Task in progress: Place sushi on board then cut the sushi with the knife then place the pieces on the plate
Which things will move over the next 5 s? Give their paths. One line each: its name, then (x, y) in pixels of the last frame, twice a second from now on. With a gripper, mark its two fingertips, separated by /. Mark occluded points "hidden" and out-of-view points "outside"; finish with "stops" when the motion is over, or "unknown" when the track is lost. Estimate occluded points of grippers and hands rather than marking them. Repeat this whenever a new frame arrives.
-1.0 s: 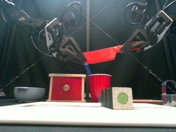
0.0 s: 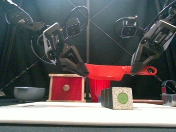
red plastic knife: (118, 72) (118, 78) (119, 81) (118, 88) (118, 94) (117, 91) (118, 82) (118, 78) (119, 84) (121, 95) (119, 86)
left gripper: (88, 74)/(86, 76) (89, 81)/(86, 83) (89, 84)/(86, 86) (87, 92)/(84, 93) (86, 99)/(84, 100) (87, 96)/(85, 97) (87, 88)/(84, 90) (86, 85)/(84, 87) (86, 92)/(84, 93) (85, 103)/(83, 104) (86, 93)/(83, 95)
right gripper: (133, 72)/(132, 74) (134, 79)/(133, 80) (135, 83)/(133, 84) (134, 90)/(133, 90) (133, 96)/(132, 96) (132, 91)/(131, 92) (135, 81)/(133, 82) (136, 76)/(135, 77) (137, 83)/(136, 84) (139, 97)/(137, 97) (137, 86)/(135, 87)

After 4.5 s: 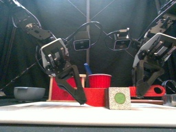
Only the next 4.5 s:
red plastic knife: (121, 95) (119, 86) (117, 77) (122, 72) (123, 76) (123, 85) (126, 93) (126, 80) (123, 61) (121, 56)
toy sushi piece: (119, 98) (119, 98) (119, 98) (119, 98) (119, 98) (119, 98) (122, 98) (124, 99) stops
left gripper: (85, 103)/(83, 104) (86, 93)/(83, 95) (86, 84)/(84, 85) (89, 81)/(86, 83) (89, 85)/(86, 87) (87, 94)/(85, 96) (84, 102)/(81, 104) (85, 88)/(82, 90) (89, 67)/(85, 73) (89, 63)/(86, 72)
right gripper: (139, 97)/(137, 97) (137, 86)/(135, 87) (135, 76)/(133, 77) (142, 69)/(141, 71) (143, 74)/(141, 75) (144, 84)/(142, 85) (148, 94)/(145, 95) (149, 80)/(146, 82) (144, 60)/(142, 62) (142, 55)/(141, 57)

